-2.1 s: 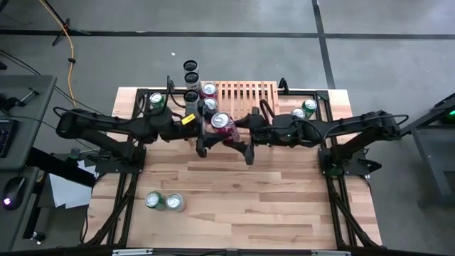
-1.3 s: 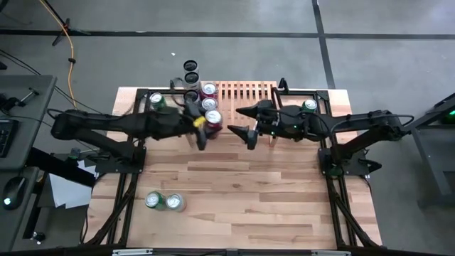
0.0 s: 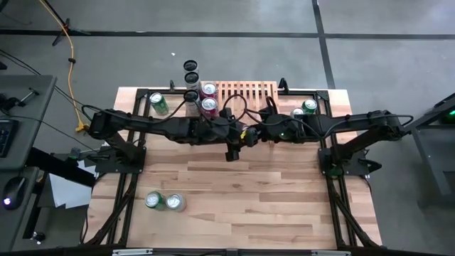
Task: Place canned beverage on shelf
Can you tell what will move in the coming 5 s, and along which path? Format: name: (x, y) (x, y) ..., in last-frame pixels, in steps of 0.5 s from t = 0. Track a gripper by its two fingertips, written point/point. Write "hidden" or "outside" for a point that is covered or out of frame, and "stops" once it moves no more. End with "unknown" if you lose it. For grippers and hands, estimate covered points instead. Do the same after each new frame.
red soda can: (242, 134) (241, 134) (241, 134) (248, 125) (248, 112) (237, 80) (234, 81) (230, 81) (227, 82) stops
robot's left gripper: (247, 127)/(250, 142) (246, 127)/(249, 142) (246, 127)/(248, 142) (234, 124)/(237, 144) (187, 86)/(194, 105) (175, 85)/(180, 101) (174, 85)/(179, 101) (173, 84)/(179, 99) (175, 84)/(181, 97) stops
robot's right gripper: (236, 132)/(248, 127) (232, 135)/(243, 131) (232, 134)/(243, 130) (242, 125)/(253, 120) (243, 110)/(252, 104) (231, 81)/(243, 73) (219, 70)/(231, 65) (220, 78)/(231, 72) (220, 83)/(230, 77) stops

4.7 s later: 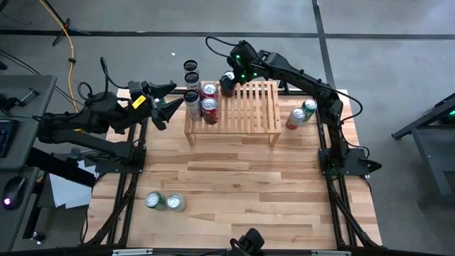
robot's left gripper: (177, 85)/(183, 98) (177, 85)/(183, 98) (177, 85)/(184, 99) (177, 85)/(184, 99) (179, 87)/(184, 102) (178, 86)/(184, 101) (175, 81)/(184, 93) (173, 65)/(183, 79) (177, 64)/(182, 79) (180, 63)/(185, 77) (181, 63)/(187, 76)
robot's right gripper: (221, 85)/(232, 78) (221, 85)/(231, 78) (220, 85)/(232, 77) (219, 78)/(231, 67) (241, 86)/(251, 72) (241, 95)/(249, 82) (241, 103)/(247, 87) (234, 93)/(242, 78) (229, 88)/(234, 74) stops

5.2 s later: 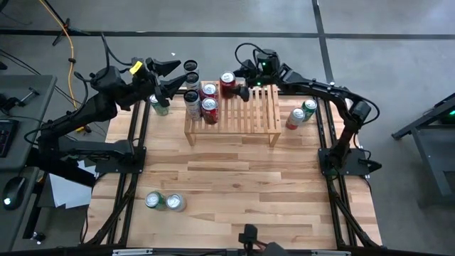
red soda can: (227, 85) (222, 80) (217, 75) (215, 75) (214, 78) (213, 81) (212, 82) (212, 82) (214, 78) (215, 79) (214, 83)
robot's right gripper: (225, 90)/(228, 77) (224, 81)/(228, 71) (212, 75)/(216, 65) (210, 79)/(213, 69) (209, 83)/(212, 72) (209, 82)/(213, 71) (207, 85)/(211, 74) (207, 85)/(211, 74) (209, 84)/(213, 71) (217, 75)/(222, 63) (212, 85)/(215, 71)

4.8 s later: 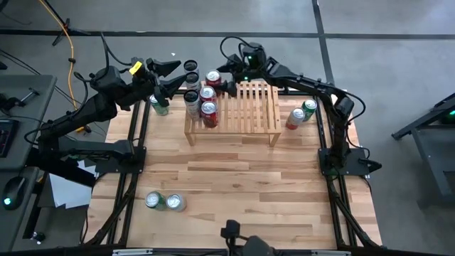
robot's left gripper: (181, 62)/(187, 75) (181, 62)/(187, 75) (182, 63)/(188, 77) (182, 67)/(189, 83) (182, 69)/(187, 85) (179, 65)/(184, 81) (190, 90)/(192, 101) (174, 146)/(177, 161) (155, 173)/(154, 194) (149, 186)/(150, 206) (154, 191)/(154, 211)
robot's right gripper: (212, 86)/(215, 72) (214, 78)/(217, 65) (224, 68)/(226, 54) (252, 89)/(249, 73) (262, 102)/(261, 88) (275, 108)/(279, 95) (277, 120)/(279, 104) (275, 120)/(276, 106) (266, 124)/(269, 112) (261, 127)/(265, 115) (261, 128)/(265, 115)

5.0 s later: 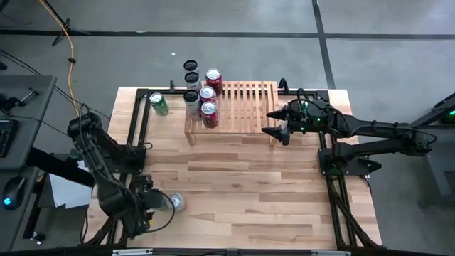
green soda can: (156, 201) (152, 196) (149, 191) (157, 179) (185, 163) (206, 158) (212, 156) (217, 149) (220, 139) (222, 135) (227, 135)
robot's left gripper: (154, 191)/(154, 211) (155, 190)/(155, 209) (157, 190)/(158, 205) (145, 166)/(150, 180) (179, 152)/(184, 165) (204, 146)/(208, 160) (208, 143)/(211, 158) (213, 137)/(217, 152) (211, 125)/(221, 137) (213, 125)/(223, 136) (215, 124)/(226, 139)
robot's right gripper: (261, 128)/(265, 115) (261, 128)/(265, 115) (261, 127)/(266, 116) (261, 127)/(263, 116) (269, 129)/(258, 113) (239, 151)/(231, 134) (219, 164)/(219, 143) (212, 163)/(214, 143) (212, 150)/(219, 130) (214, 146)/(221, 128) (218, 145)/(223, 129)

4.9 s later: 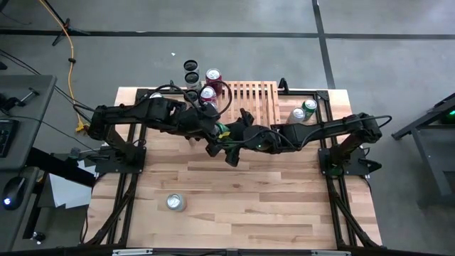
green soda can: (224, 135) (239, 135) (246, 139) (251, 145) (245, 151) (238, 151) (234, 148) (230, 144) (237, 137) stops
robot's left gripper: (215, 125)/(225, 138) (207, 113)/(219, 130) (194, 115)/(206, 133) (221, 132)/(223, 151) (240, 133)/(241, 153) (242, 136)/(241, 154) (241, 137)/(241, 150) (230, 129)/(233, 143) (240, 128)/(246, 142) (248, 132)/(254, 147) (246, 130)/(252, 145)
robot's right gripper: (216, 144)/(222, 129) (235, 142)/(240, 127) (262, 145)/(270, 132) (252, 148)/(254, 137) (240, 161)/(240, 147) (234, 161)/(234, 147) (233, 159)/(233, 145) (240, 154)/(241, 138) (239, 134)/(252, 125) (236, 139)/(252, 131) (237, 136)/(251, 129)

